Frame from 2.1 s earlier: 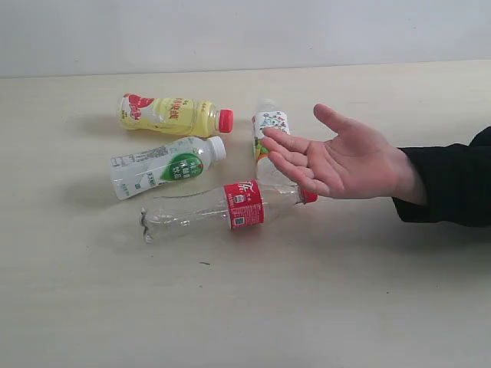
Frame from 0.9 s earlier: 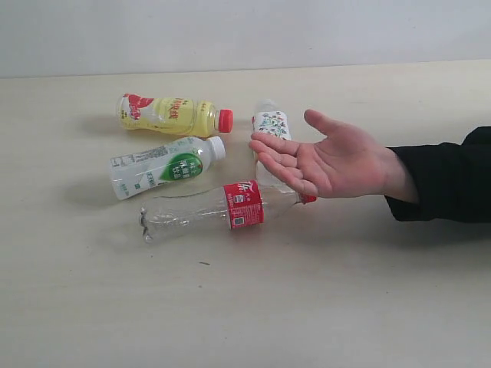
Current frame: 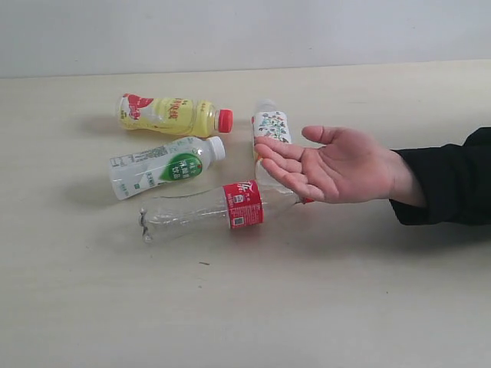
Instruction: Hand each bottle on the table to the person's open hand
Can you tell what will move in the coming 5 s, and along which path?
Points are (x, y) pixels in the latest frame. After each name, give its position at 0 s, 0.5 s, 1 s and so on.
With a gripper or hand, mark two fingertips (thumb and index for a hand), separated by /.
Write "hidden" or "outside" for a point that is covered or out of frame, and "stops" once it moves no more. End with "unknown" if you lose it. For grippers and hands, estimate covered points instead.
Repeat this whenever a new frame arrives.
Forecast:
clear cola bottle with red label: (224, 209) (224, 209) (224, 209) (224, 209) (224, 209) (224, 209) (224, 209) (220, 212) (209, 219) (210, 242) (210, 266)
person's hand: (303, 132)/(255, 140) (302, 131)/(254, 145) (301, 134)/(251, 153) (301, 135)/(250, 158) (300, 136)/(249, 159) (299, 137)/(249, 159) (299, 137)/(249, 159) (298, 139)/(249, 161) stops
robot's left gripper: outside outside (91, 149)/(91, 149) (157, 145)/(184, 181) (172, 179)/(188, 223) (180, 187)/(194, 230) (187, 199)/(200, 240) (181, 219)/(191, 252) (173, 229)/(181, 259) (173, 244)/(180, 276) (163, 277)/(170, 316)

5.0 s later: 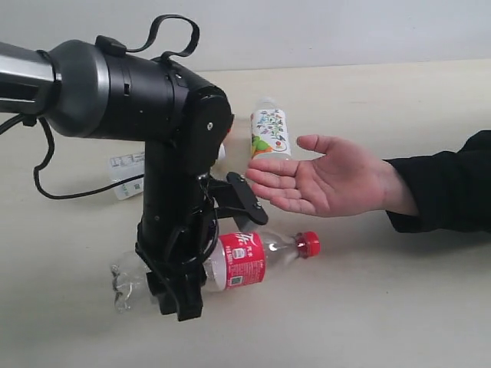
clear cola bottle with red label: (210, 266) (259, 288) (338, 138) (334, 157) (323, 161) (316, 163) (316, 166) (314, 166) (325, 156) hidden hidden
person's hand: (298, 141)/(249, 163) (295, 143)/(249, 166) (294, 150)/(245, 177) (295, 144)/(249, 160) (295, 142)/(251, 159) (297, 141)/(252, 159) (301, 141)/(259, 159) (308, 140)/(272, 151) (322, 130)/(294, 133) outside outside
robot's left gripper: (163, 277)/(170, 316) (203, 297)/(211, 350) (306, 195)/(361, 205) (335, 210)/(381, 197) (319, 208)/(359, 193) (318, 210)/(373, 191) (297, 217)/(377, 203) (213, 170)/(292, 193) (90, 87)/(144, 152) (158, 66)/(205, 128) (147, 98)/(178, 148)

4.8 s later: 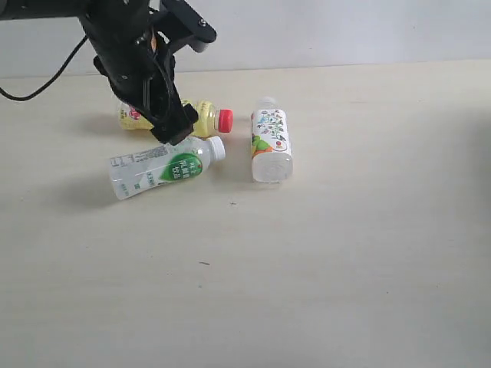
white bottle with green label: (165, 165) (165, 165) (165, 165) (165, 165) (165, 165) (165, 165) (165, 165) (165, 164) (150, 163) (190, 180) (273, 191)
robot's left gripper: (141, 89)/(181, 140) (142, 112)/(169, 161) (144, 119)/(168, 169) (146, 126)/(169, 175) (153, 136)/(174, 184) (159, 129)/(180, 177) (162, 128)/(182, 177) (163, 153)/(175, 184) (148, 159)/(161, 190) (165, 147)/(192, 180) (252, 202)/(309, 207)

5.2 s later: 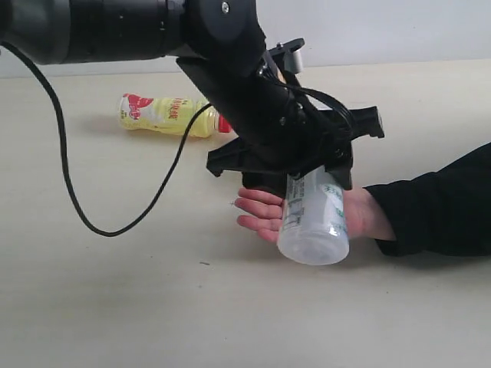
white bottle with green label: (315, 193) (321, 199) (315, 192) (302, 198) (318, 201) hidden hidden hidden hidden hidden hidden
person's hand: (284, 173)/(239, 192) (284, 173)/(239, 189) (285, 170)/(243, 183) (292, 166)/(251, 176) (313, 165)/(283, 179) outside outside outside (298, 174)/(261, 197) (275, 165)/(234, 184) (276, 170)/(235, 183)
robot's left gripper: (293, 198)/(351, 190) (306, 207)/(358, 198) (300, 201)/(352, 190) (272, 142)/(354, 142) (219, 36)/(279, 92) outside/(204, 54) (93, 36)/(131, 90) (124, 95)/(139, 146) (140, 75)/(151, 130) (152, 75)/(157, 131) (153, 62)/(157, 120)

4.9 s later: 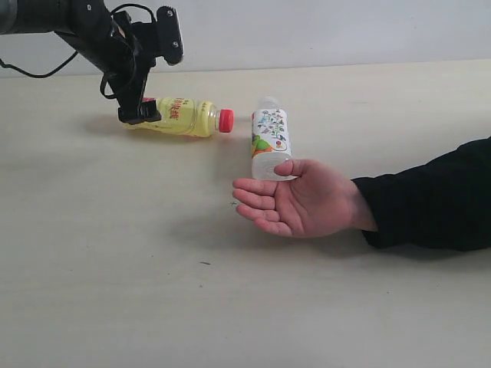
yellow bottle with red cap: (174, 117) (174, 117) (174, 117) (174, 117) (174, 117) (175, 115) (163, 106) (209, 118) (255, 131) (302, 143) (300, 149)
robot's left gripper: (153, 62)/(157, 120) (155, 68)/(159, 125) (162, 81)/(166, 136) (167, 83)/(168, 137) (170, 86)/(171, 140) (170, 99)/(169, 133) (153, 91)/(157, 125) (180, 102)/(213, 124) (227, 167)/(276, 168) (279, 158)/(329, 140) (282, 173)/(331, 156)

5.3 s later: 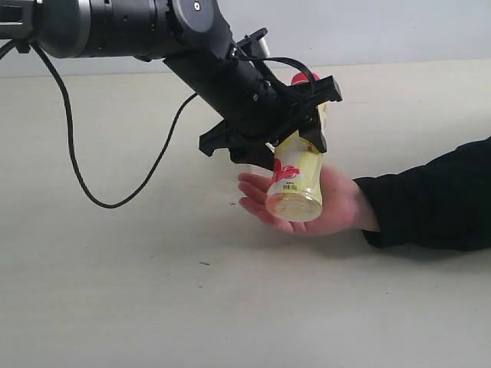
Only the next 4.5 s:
yellow bottle with red cap: (299, 153) (298, 173) (302, 172) (381, 159) (488, 143) hidden hidden hidden hidden hidden
person's hand: (279, 163)/(239, 177) (281, 164)/(243, 178) (289, 161)/(251, 173) (375, 141)/(338, 152) (472, 119)/(450, 124) outside outside (380, 143)/(362, 160) (338, 158)/(310, 174) (295, 172)/(258, 188)
robot's left gripper: (281, 168)/(329, 152) (281, 189)/(328, 174) (268, 160)/(336, 150) (231, 87)/(293, 88) (213, 29)/(268, 47) (214, 12)/(265, 42) (206, 3)/(264, 14) (214, 73)/(270, 82) (249, 99)/(304, 105) (255, 129)/(306, 133)

